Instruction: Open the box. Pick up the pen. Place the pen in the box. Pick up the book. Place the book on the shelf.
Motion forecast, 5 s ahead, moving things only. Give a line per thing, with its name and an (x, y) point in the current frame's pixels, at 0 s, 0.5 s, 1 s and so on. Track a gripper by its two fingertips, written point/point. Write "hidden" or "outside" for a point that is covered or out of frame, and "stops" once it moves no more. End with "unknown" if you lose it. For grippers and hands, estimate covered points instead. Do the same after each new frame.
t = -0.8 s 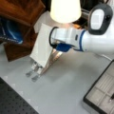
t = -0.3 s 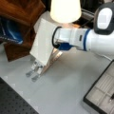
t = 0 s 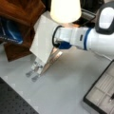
white book: (45, 38) (45, 28) (45, 17) (44, 6) (42, 3) (39, 1) (39, 0) (39, 0) (37, 1) (35, 3) (35, 3)
robot gripper: (52, 32)/(52, 34) (51, 24)/(52, 26) (52, 13)/(52, 15) (50, 2)/(51, 4) outside outside outside outside outside outside outside

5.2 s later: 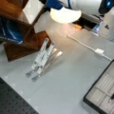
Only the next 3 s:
robot gripper: outside (47, 0)/(48, 7) (51, 10)/(59, 18) (55, 19)/(70, 28) (58, 26)/(77, 35) (59, 28)/(79, 38) (61, 29)/(80, 39)

